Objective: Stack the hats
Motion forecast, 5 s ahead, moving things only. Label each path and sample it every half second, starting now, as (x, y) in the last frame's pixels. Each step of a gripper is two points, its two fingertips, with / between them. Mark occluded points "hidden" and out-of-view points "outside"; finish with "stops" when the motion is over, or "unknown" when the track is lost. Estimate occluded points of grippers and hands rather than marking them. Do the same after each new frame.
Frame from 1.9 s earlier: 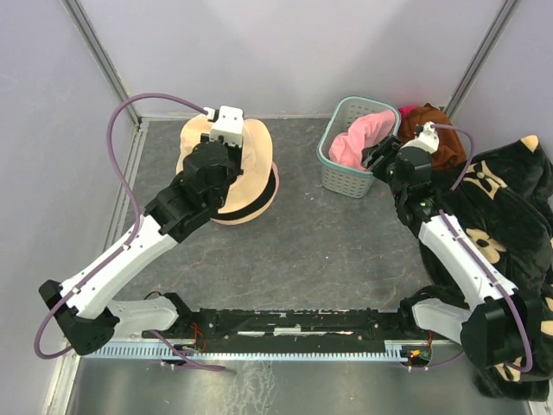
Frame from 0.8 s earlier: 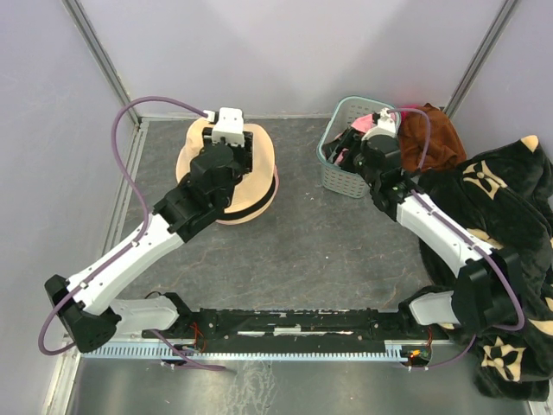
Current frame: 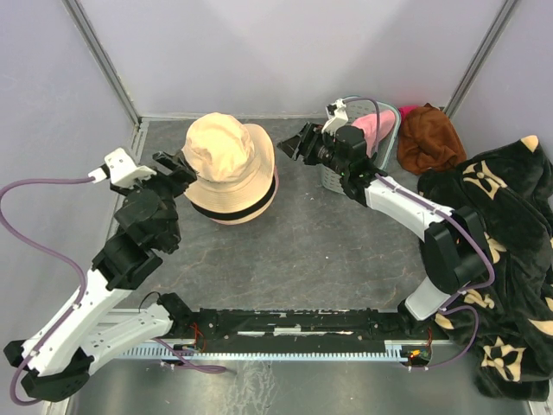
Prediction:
beige bucket hat: (226, 164) (226, 164) (226, 164) (226, 164) (226, 164) (228, 166) (230, 170) (232, 174) stops
robot's left gripper: (154, 166)/(179, 150) (148, 181)/(164, 161) (174, 191)/(178, 175) (176, 184)/(176, 171) (178, 177)/(178, 169) (180, 173)/(180, 173) (185, 181)/(185, 181) (186, 185)/(186, 185) (192, 187)/(192, 187) (193, 188)/(193, 188) (189, 201)/(191, 191)
robot's right gripper: (278, 145)/(293, 146) (275, 143)/(288, 143) (267, 147)/(278, 148) (263, 145)/(272, 146) (258, 142)/(264, 144) (259, 142)/(261, 143) (262, 145)/(262, 145) (264, 153)/(264, 153) (264, 156)/(264, 156) (262, 155)/(262, 155) (265, 159)/(270, 159)

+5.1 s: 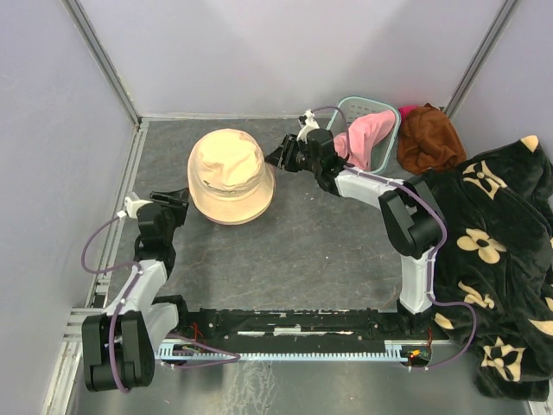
robot's left gripper: (185, 201)/(188, 189) (160, 179)/(166, 166) (259, 95)/(276, 92) (348, 129)/(366, 139) (337, 148)/(354, 157) (332, 134)/(351, 142) (328, 122)/(347, 131) (332, 129)/(350, 137) (330, 135)/(348, 143) (337, 130)/(354, 138) (341, 134)/(358, 142)
robot's right gripper: (266, 159)/(274, 160) (269, 133)/(282, 134) (334, 106)/(358, 111) (397, 147)/(419, 161) (400, 152)/(420, 166) (396, 151)/(417, 165) (396, 150)/(416, 164) (395, 150)/(415, 164) stops

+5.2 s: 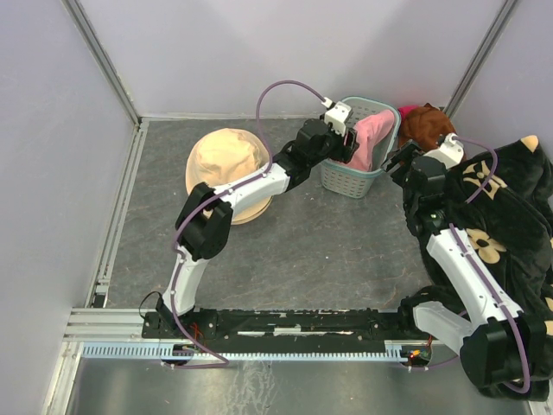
pink bucket hat: (361, 140) (361, 140) (361, 138) (356, 128) (319, 114) (239, 124) (245, 147) (229, 150) stops
robot's left gripper: (343, 136)/(359, 145) (353, 142)/(353, 142) (357, 139)/(357, 139) (360, 101)/(360, 101) (320, 55)/(320, 55) (230, 60)/(230, 60) (241, 109)/(241, 109) (205, 102)/(205, 102) (205, 106)/(205, 106) (199, 115)/(199, 115) (204, 125)/(204, 125)
robot's right gripper: (392, 153)/(412, 166) (392, 151)/(412, 165) (393, 150)/(413, 164) (396, 151)/(416, 165) (400, 147)/(420, 161) (374, 143)/(394, 153) (349, 149)/(371, 156) (335, 146)/(357, 152) (331, 146)/(353, 151) (303, 145)/(325, 149) (273, 136)/(285, 146)

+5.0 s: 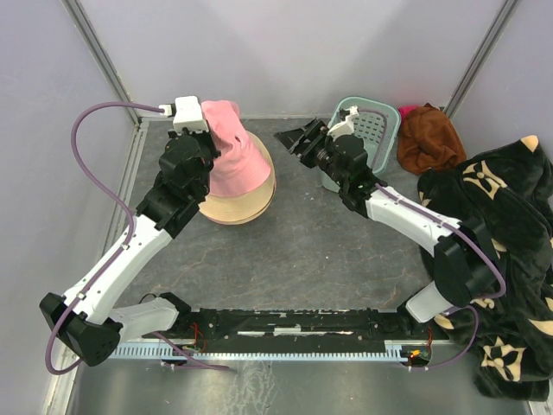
robot's left gripper: (204, 125)/(204, 125) (201, 129)/(201, 129) (204, 134)/(204, 134) (202, 136)/(202, 136) (201, 138)/(201, 138) (201, 139)/(201, 139) (202, 141)/(202, 141) (203, 144)/(203, 144) (201, 146)/(201, 146) (202, 144)/(202, 144) (169, 146)/(188, 138)
robot's right gripper: (275, 135)/(288, 144) (255, 143)/(260, 155) (254, 142)/(254, 150) (258, 143)/(258, 144) (270, 153)/(269, 160) (265, 167)/(266, 174) (257, 164)/(257, 171) (251, 157)/(251, 163) (255, 138)/(254, 143) (256, 137)/(256, 137) (260, 140)/(260, 140)

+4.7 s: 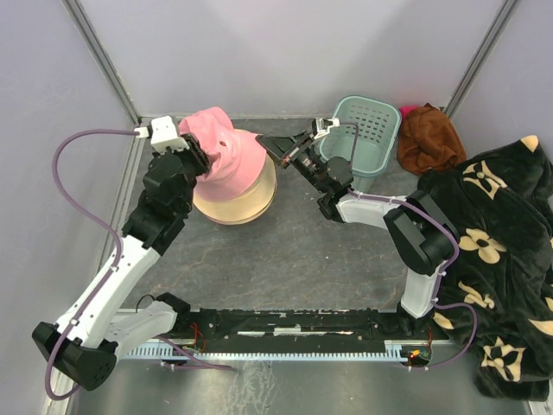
robot's left gripper: (188, 144)/(200, 141) (162, 151)/(182, 140) (152, 165)/(171, 150) (140, 180)/(158, 159) (144, 189)/(162, 165) (152, 195)/(165, 171) (169, 169)/(173, 154) (185, 156)/(187, 147) (186, 157)/(189, 146) (186, 156)/(188, 146) (194, 153)/(194, 145)
robot's right gripper: (258, 137)/(258, 137) (260, 143)/(260, 143) (260, 147)/(260, 147) (260, 150)/(260, 150) (261, 152)/(261, 152) (266, 155)/(266, 155) (265, 155)/(265, 155) (264, 153)/(264, 153) stops

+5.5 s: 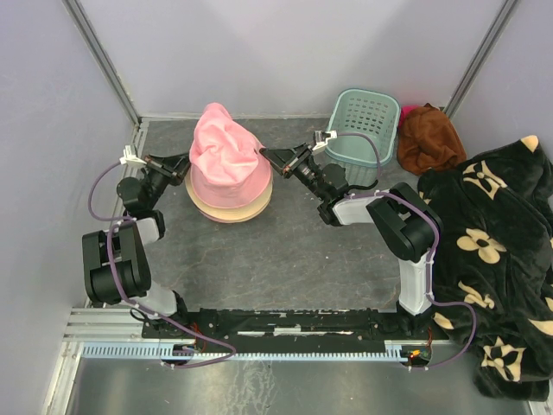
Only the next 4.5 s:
pink bucket hat: (229, 158) (227, 162) (226, 163) (222, 166) (218, 170) (219, 169) (218, 168) (217, 168) (215, 157) (213, 144)
robot's left gripper: (195, 153)/(195, 153) (179, 161)/(179, 161) (179, 168)/(179, 168) (176, 166)/(176, 166) (175, 169)/(175, 169) (178, 166)/(178, 166) (178, 164)/(178, 164) (179, 163)/(179, 163) (175, 156)/(175, 156) (171, 141)/(171, 141)
robot's right gripper: (260, 152)/(260, 152) (261, 151)/(261, 151) (264, 150)/(264, 150) (271, 155)/(271, 155) (276, 164)/(277, 165) (279, 152)/(282, 156) (265, 170)/(268, 173) (262, 175)/(264, 177) (255, 161)/(255, 161) (266, 144)/(266, 144)

